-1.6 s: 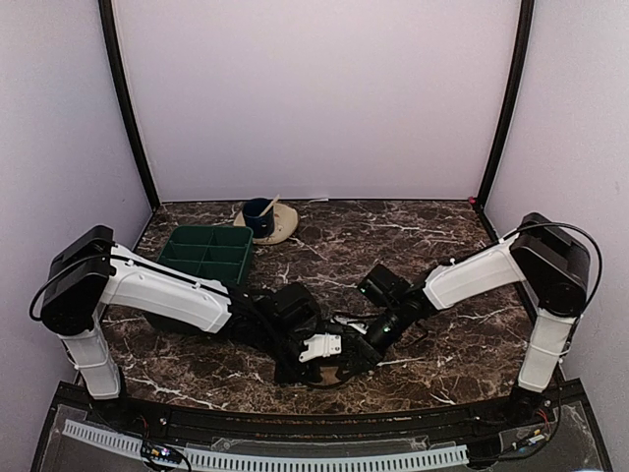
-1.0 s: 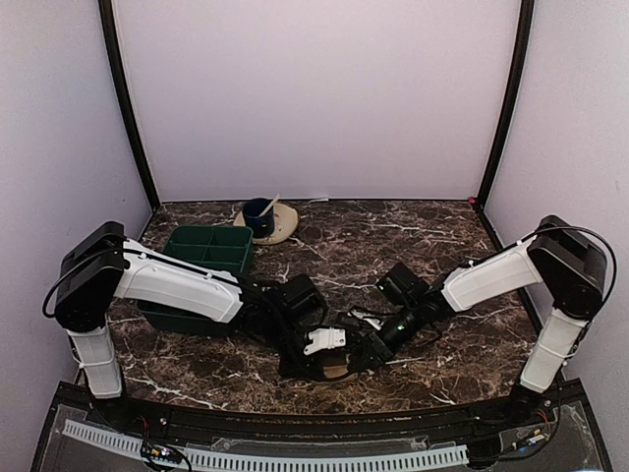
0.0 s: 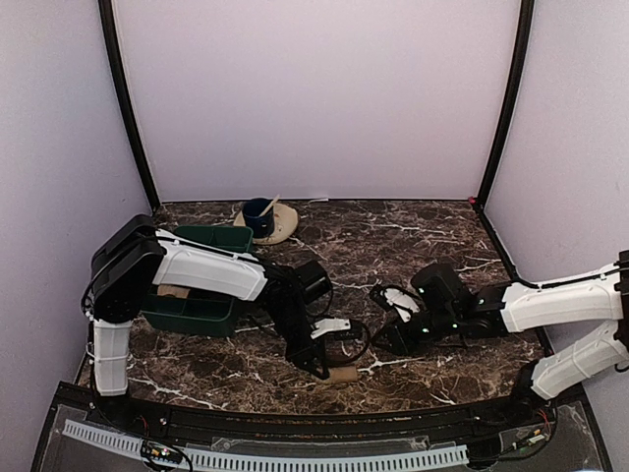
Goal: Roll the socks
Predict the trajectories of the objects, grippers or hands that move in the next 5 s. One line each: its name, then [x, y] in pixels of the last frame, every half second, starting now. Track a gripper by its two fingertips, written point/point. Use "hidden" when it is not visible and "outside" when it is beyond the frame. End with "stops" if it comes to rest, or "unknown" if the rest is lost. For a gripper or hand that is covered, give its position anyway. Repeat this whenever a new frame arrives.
brown sock: [338, 373] hidden hidden hidden hidden hidden [325, 367] stops
robot's left gripper: [325, 375]/[325, 377] [326, 376]/[326, 377] [326, 375]/[327, 376] [326, 375]/[326, 376] [326, 374]/[326, 375] [323, 368]/[324, 371] [311, 358]/[314, 362] [298, 343]/[302, 347] [283, 326]/[289, 333] [287, 327]/[293, 339] [300, 345]/[304, 362]
robot's right gripper: [372, 342]/[381, 335] [362, 366]/[370, 354] [347, 385]/[353, 370] [342, 385]/[347, 367] [343, 379]/[345, 369] [342, 375]/[343, 372] [337, 372]/[338, 369] stops

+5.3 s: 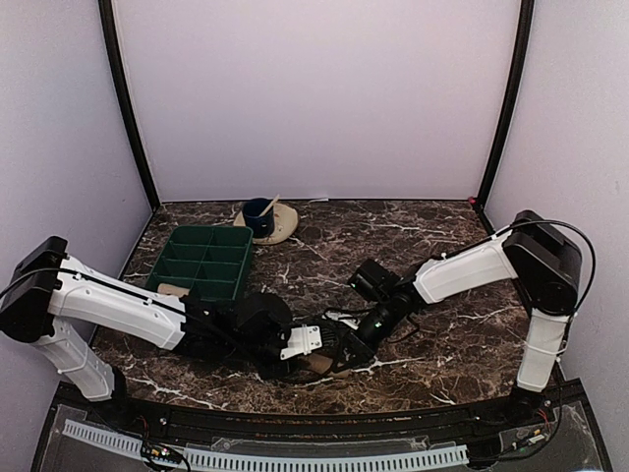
robot's left gripper: [304, 346]/[307, 364] [313, 356]/[314, 375] [321, 358]/[320, 377] [327, 358]/[326, 377] [330, 359]/[329, 378] [332, 367]/[331, 375] [333, 367]/[333, 374] [334, 366]/[334, 372] [324, 356]/[324, 363] [301, 314]/[302, 320] [258, 271]/[260, 278]
robot's right gripper: [335, 370]/[335, 369] [334, 371]/[335, 370] [334, 371]/[335, 370] [334, 371]/[335, 371] [334, 371]/[335, 371] [337, 373]/[337, 372] [338, 374]/[340, 371] [344, 372]/[348, 368] [354, 368]/[359, 364] [354, 356]/[360, 352] [324, 318]/[331, 315]

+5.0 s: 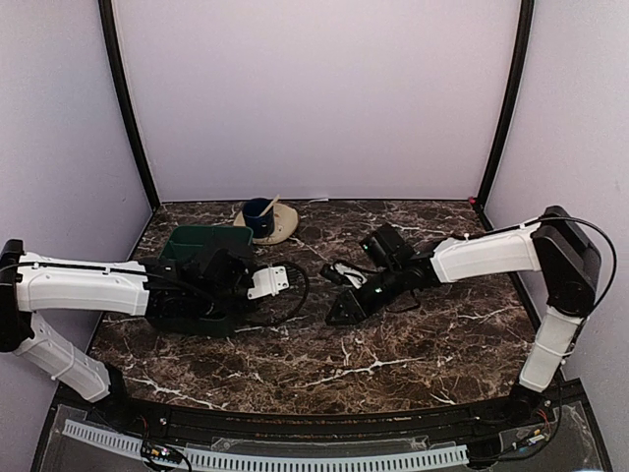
brown sock: hidden hidden hidden hidden hidden hidden hidden [267, 289] [268, 294] [268, 297] [274, 306]
green divided tray: [198, 279] [198, 279] [198, 279] [198, 280] [204, 288] [217, 299] [235, 307] [239, 309] stops
rolled beige sock: hidden hidden hidden hidden hidden [194, 319] [211, 329] [215, 332] stops
robot's left gripper: [261, 273]/[262, 280] [234, 256]/[237, 262] [223, 252]/[226, 258] [220, 249]/[223, 255] [221, 249]/[224, 255] [233, 266]/[235, 272] [246, 287]/[248, 293] [257, 288]/[259, 294] [259, 292]/[261, 298] [259, 294]/[261, 300] [266, 301]/[268, 307]
robot's right gripper: [328, 322]/[335, 318] [266, 269]/[275, 269] [233, 272]/[244, 272] [233, 276]/[244, 276] [238, 277]/[243, 277] [259, 281]/[261, 281] [280, 290]/[282, 290] [282, 292]/[289, 291] [284, 284]/[295, 283] [294, 272]/[306, 272] [303, 274]/[315, 273]

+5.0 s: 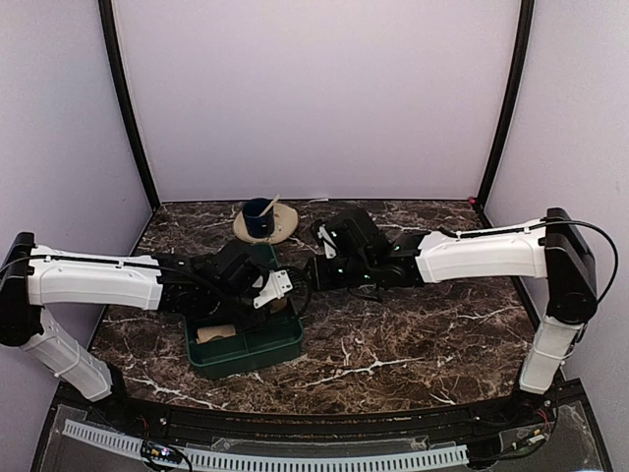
brown sock: [274, 306] [274, 318] [273, 319] [271, 320] [269, 321] [268, 323] [268, 323] [269, 322] [282, 319] [295, 316] [308, 313]
green divided tray: [240, 309] [240, 309] [240, 309] [240, 309] [240, 309] [240, 309] [240, 309] [241, 309] [254, 305] [268, 302] [281, 299]
rolled beige sock: [216, 332] [216, 332] [216, 332] [216, 332] [216, 332] [216, 332] [216, 332] [217, 332] [231, 329] [244, 325] [257, 321]
robot's left gripper: [266, 301]/[268, 307] [267, 314]/[269, 320] [269, 317]/[271, 323] [264, 322]/[266, 326] [267, 322]/[272, 330] [264, 313]/[271, 323] [240, 242]/[255, 257] [132, 223]/[156, 220] [148, 299]/[154, 294] [185, 311]/[190, 308] [220, 298]/[225, 295]
robot's right gripper: [303, 274]/[315, 273] [309, 272]/[321, 271] [310, 269]/[322, 267] [313, 265]/[325, 264] [311, 270]/[323, 268] [311, 270]/[323, 268] [315, 267]/[328, 265] [348, 242]/[362, 240] [349, 248]/[363, 246] [340, 264]/[355, 262] [341, 284]/[355, 283]

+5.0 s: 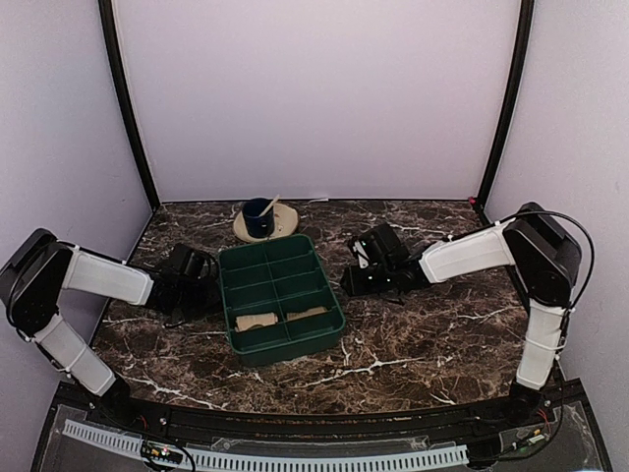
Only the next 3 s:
brown sock: [308, 314] [317, 310] [323, 308] [333, 310] [336, 314] stops
green divided tray: [280, 299] [292, 293] [299, 289] [309, 291] [312, 295] stops
rolled beige sock: [257, 322] [266, 312] [274, 307] [282, 308] [284, 313] stops
robot's left gripper: [215, 301]/[220, 298] [234, 289]/[240, 286] [239, 284]/[245, 282] [250, 283]/[257, 281] [247, 287]/[259, 283] [238, 294]/[257, 290] [226, 284]/[247, 280]
robot's right gripper: [342, 283]/[356, 282] [342, 284]/[356, 283] [347, 284]/[362, 283] [361, 288]/[377, 286] [364, 286]/[380, 284] [362, 281]/[378, 278] [360, 274]/[376, 272]

